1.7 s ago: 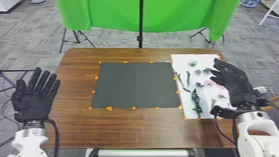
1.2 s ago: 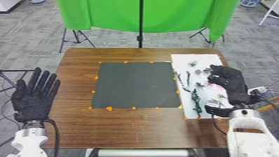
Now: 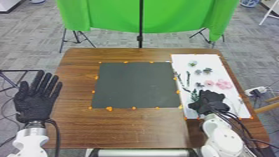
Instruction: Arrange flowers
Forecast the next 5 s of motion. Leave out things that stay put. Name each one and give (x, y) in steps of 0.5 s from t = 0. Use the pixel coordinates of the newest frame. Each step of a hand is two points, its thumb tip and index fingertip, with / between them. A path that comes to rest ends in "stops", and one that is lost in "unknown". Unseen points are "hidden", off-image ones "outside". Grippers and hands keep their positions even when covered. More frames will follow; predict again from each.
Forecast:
green leafy sprig: (197, 103) (195, 103) (194, 100) (175, 96) (145, 94) (124, 92) (115, 93) (116, 95) (115, 96) (114, 97) (113, 98)
left robot hand: (24, 82)/(41, 72) (25, 83)/(42, 72) (26, 84)/(42, 73) (29, 83)/(45, 73) (34, 82)/(50, 73) (40, 78)/(56, 70) (48, 72)/(64, 65) (45, 73)/(61, 66) (43, 76)/(59, 68) (40, 79)/(56, 71) (37, 82)/(54, 73)
right robot hand: (190, 106)/(200, 93) (190, 105)/(195, 95) (190, 103)/(192, 95) (172, 96)/(175, 90) (142, 92)/(146, 85) (122, 89)/(126, 82) (115, 91)/(119, 84) (115, 92)/(119, 85) (113, 98)/(119, 89) (112, 105)/(119, 93) (111, 111)/(119, 97)

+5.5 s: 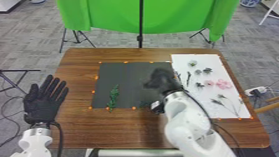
branched stem with green buds: (228, 105) (228, 105) (228, 105) (228, 105) (225, 95) (198, 86) (154, 85) (135, 95) (132, 97) stops
left robot hand: (34, 85)/(51, 76) (34, 87)/(50, 77) (34, 90)/(49, 80) (34, 92)/(50, 82) (35, 92)/(51, 83) (37, 91)/(53, 82) (40, 90)/(56, 81) (44, 88)/(60, 80) stops
right robot hand: (145, 85)/(153, 75) (206, 85)/(220, 79) (229, 100)/(241, 95) (230, 107)/(239, 102) (228, 100)/(234, 97) (201, 91)/(207, 88) (157, 90)/(162, 85) (139, 96)/(143, 92) (134, 99)/(139, 94) (132, 102)/(139, 96) (130, 104)/(138, 97)

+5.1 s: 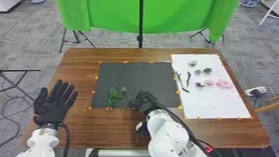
curved dark green sprig: (181, 82) (181, 82) (181, 82) (181, 82) (178, 86) (174, 90) (165, 95) (157, 99) (155, 102) (154, 102) (153, 100)
straight dark green sprig: (188, 79) (188, 79) (188, 79) hidden hidden hidden (172, 84) (163, 93) (162, 95) stops
blue-grey flower: (200, 85) (200, 85) hidden hidden hidden hidden hidden (195, 96) (195, 96) hidden hidden
left robot hand: (44, 89)/(60, 81) (42, 92)/(58, 83) (40, 94)/(56, 86) (41, 95)/(56, 87) (42, 94)/(56, 86) stops
right robot hand: (129, 105)/(138, 98) (157, 89)/(167, 84) (177, 80)/(190, 73) (178, 84)/(188, 77) (177, 85)/(184, 80) (176, 86)/(182, 81) (171, 86)/(175, 82) (163, 96)/(167, 90) (162, 97)/(168, 92) (172, 97)/(181, 91) (167, 101)/(175, 95)

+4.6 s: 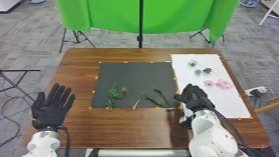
blue-grey flower: hidden hidden (195, 96) (195, 96) (195, 96) (195, 96) (192, 97) (178, 93) hidden hidden (106, 93)
left robot hand: (41, 93)/(57, 85) (42, 93)/(57, 85) (42, 94)/(58, 85) (43, 94)/(58, 85) (43, 94)/(59, 86) (43, 95)/(59, 86) (41, 94)/(57, 86) (39, 93)/(54, 85) (41, 89)/(55, 82) (43, 85)/(57, 78) (43, 85)/(57, 78)
right robot hand: (175, 97)/(184, 91) (165, 102)/(173, 96) (164, 104)/(171, 97) (175, 100)/(182, 91) (186, 97)/(192, 86) (191, 97)/(195, 88) (189, 98)/(192, 91) (163, 91)/(165, 85) (112, 84)/(109, 77) (103, 90)/(97, 81) (103, 93)/(98, 85)

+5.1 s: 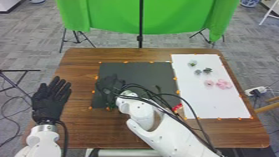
small pink flower: (209, 83) (209, 83) hidden hidden hidden (174, 70) (121, 74) hidden (119, 83) stops
left robot hand: (43, 85)/(57, 78) (40, 89)/(55, 81) (40, 93)/(54, 85) (41, 92)/(56, 85) (41, 93)/(56, 85) (42, 92)/(57, 84) (46, 88)/(61, 80) (49, 82)/(63, 75) (48, 82)/(62, 74) (47, 86)/(61, 78) (46, 88)/(60, 80)
right robot hand: (103, 94)/(98, 85) (118, 81)/(117, 68) (193, 73)/(195, 61) (204, 81)/(206, 72) (204, 85)/(206, 78) (174, 72)/(176, 65) (121, 76)/(119, 68) (117, 81)/(114, 72) (118, 81)/(114, 71) (154, 68)/(155, 57) (207, 79)/(212, 70)

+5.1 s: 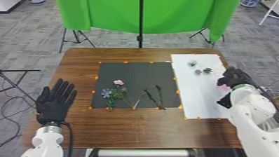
large pink flower: (224, 84) (219, 86) (211, 85) (179, 74) (140, 81) (119, 91) (119, 92) stops
left robot hand: (46, 88)/(60, 80) (45, 89)/(59, 81) (45, 90)/(60, 81) (44, 90)/(59, 81) (47, 88)/(62, 80) (52, 83)/(67, 75) (54, 84)/(69, 76) (54, 85)/(68, 77) (53, 86)/(67, 78) (50, 87)/(65, 79) (50, 90)/(65, 82)
right robot hand: (218, 83)/(224, 75) (218, 87)/(220, 80) (211, 85)/(212, 79) (180, 73)/(180, 67) (143, 79)/(140, 72) (123, 88)/(119, 80) (120, 90)/(116, 81) (134, 80)/(132, 70) (148, 69)/(148, 59) (184, 67)/(186, 57) (192, 78)/(195, 68)

